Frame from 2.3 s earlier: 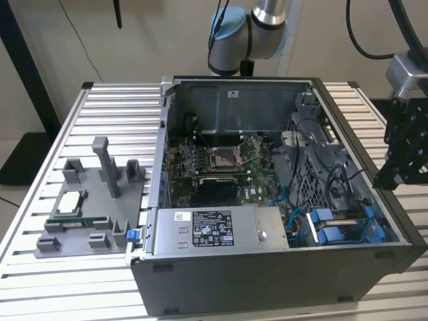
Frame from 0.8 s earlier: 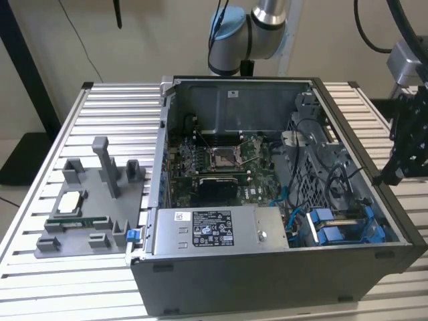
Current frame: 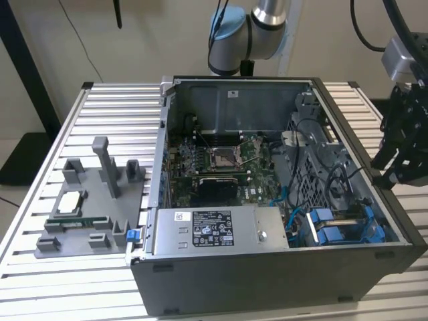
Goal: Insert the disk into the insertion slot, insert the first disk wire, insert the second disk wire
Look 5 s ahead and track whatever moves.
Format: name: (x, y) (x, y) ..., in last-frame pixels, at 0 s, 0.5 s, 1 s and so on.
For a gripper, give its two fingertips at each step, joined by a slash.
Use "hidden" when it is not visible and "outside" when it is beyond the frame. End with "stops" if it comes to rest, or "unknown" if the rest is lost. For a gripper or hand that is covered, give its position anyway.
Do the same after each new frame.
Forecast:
black two-finger gripper: (372, 165)/(375, 182) (369, 165)/(373, 181) (365, 165)/(370, 180) (362, 165)/(368, 180) (361, 165)/(368, 180) (362, 165)/(369, 180) (364, 166)/(371, 180) (367, 171)/(373, 183) (368, 173)/(374, 185) stops

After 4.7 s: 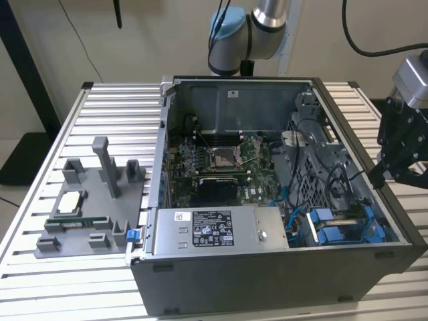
black disk cable with connector: (350, 179) (350, 179) (350, 179) (350, 179) (350, 180) (350, 180) (350, 179) (349, 177) (349, 176) (347, 173) (342, 170)
black two-finger gripper: (368, 174)/(374, 186) (368, 174)/(374, 185) (368, 174)/(374, 186) (368, 175)/(375, 188) (369, 176)/(375, 189) (369, 179)/(375, 192) (370, 178)/(375, 190) (371, 176)/(376, 187) (371, 174)/(376, 184) (369, 171)/(375, 181) (360, 167)/(366, 178)

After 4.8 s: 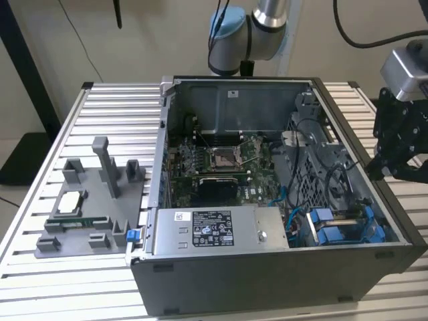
black disk cable with connector: (345, 171) (337, 168) (331, 167) (326, 167) (326, 170) (325, 172) (325, 174) (325, 177) (326, 179) (327, 180) (328, 182)
black two-finger gripper: (366, 169)/(372, 179) (352, 166)/(358, 176) (342, 166)/(347, 177) (334, 169)/(339, 180) (333, 175)/(338, 185) (332, 179)/(336, 189) (330, 183)/(335, 193) (330, 188)/(335, 199) (331, 192)/(336, 202) (333, 195)/(337, 205) (334, 198)/(338, 208)

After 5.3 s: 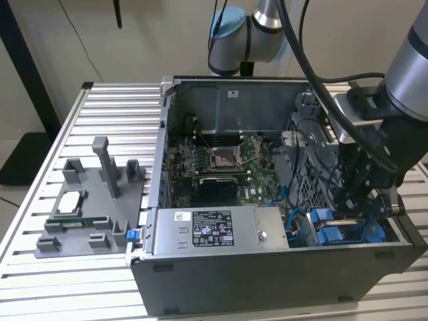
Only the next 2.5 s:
black two-finger gripper: (335, 200)/(339, 210) (335, 200)/(339, 210) (334, 202)/(338, 213) (334, 198)/(339, 212) (336, 192)/(342, 208) (342, 184)/(348, 200)

